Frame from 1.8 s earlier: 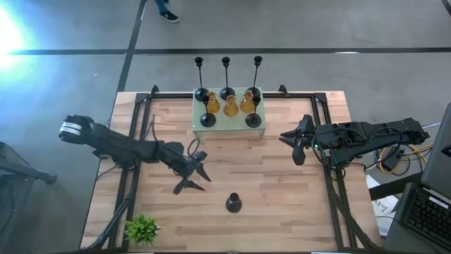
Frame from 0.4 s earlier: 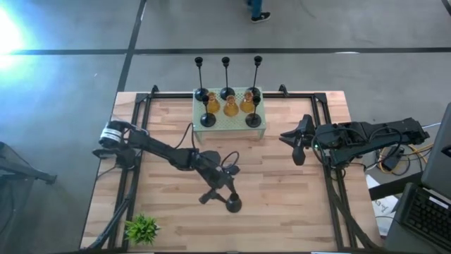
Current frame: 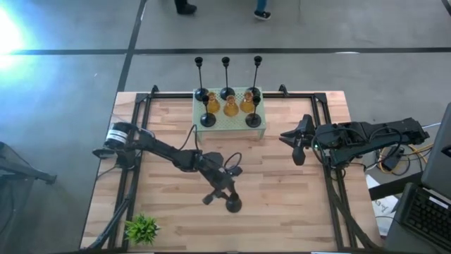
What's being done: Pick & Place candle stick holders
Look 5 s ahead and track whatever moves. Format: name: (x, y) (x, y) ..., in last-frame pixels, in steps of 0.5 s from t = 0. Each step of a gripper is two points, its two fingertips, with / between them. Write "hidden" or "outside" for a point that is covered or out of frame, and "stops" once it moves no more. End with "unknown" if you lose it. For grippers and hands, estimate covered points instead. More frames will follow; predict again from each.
short black candlestick holder: (234, 203) (234, 175) (231, 141) (231, 120) (231, 117) stops
robot's left gripper: (238, 201)/(235, 205) (247, 185)/(247, 186) (234, 134)/(235, 135) (233, 113)/(233, 114) (233, 109)/(233, 109) (233, 107)/(234, 108) (232, 107)/(233, 108) (230, 107)/(233, 110) (230, 108)/(233, 111) (226, 107)/(231, 112) (226, 117)/(231, 122)

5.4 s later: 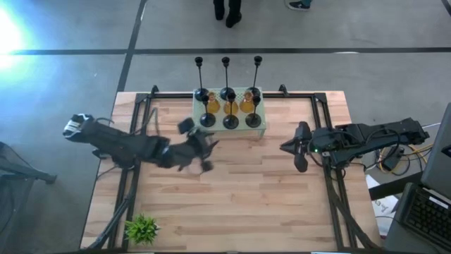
robot's left gripper: (216, 132)/(220, 139) (192, 162)/(192, 162) (177, 161)/(177, 161) (178, 158)/(178, 158) (180, 156)/(179, 157) stops
robot's right gripper: (280, 148)/(280, 146) (278, 160)/(278, 160) (286, 157)/(286, 157) (289, 159)/(289, 158) (286, 159)/(286, 159) stops

